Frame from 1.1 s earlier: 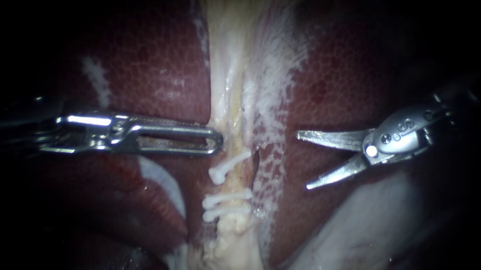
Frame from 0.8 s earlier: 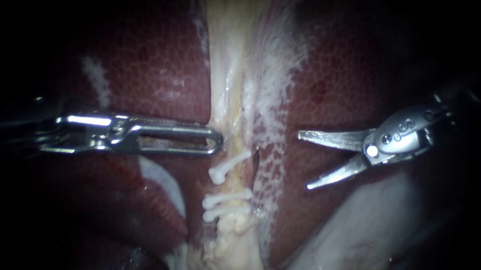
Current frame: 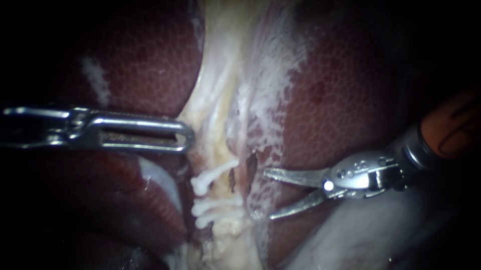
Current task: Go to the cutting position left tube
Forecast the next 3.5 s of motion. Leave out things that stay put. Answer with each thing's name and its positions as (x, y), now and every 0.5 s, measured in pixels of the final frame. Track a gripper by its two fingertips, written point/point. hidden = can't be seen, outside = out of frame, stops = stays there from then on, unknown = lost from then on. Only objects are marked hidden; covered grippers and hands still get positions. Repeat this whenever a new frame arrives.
pale duct with white clips: (216, 167) (210, 167) (209, 167) (209, 167) (209, 167) (208, 169) stops
left gripper: (194, 138)/(191, 143) (186, 134)/(183, 140) stops
right gripper: (264, 173)/(269, 218) (247, 178)/(254, 223) (225, 178)/(235, 221) (223, 179)/(226, 220) (220, 181)/(216, 220) (214, 186)/(207, 221) (208, 190)/(198, 223) (202, 197)/(191, 219)

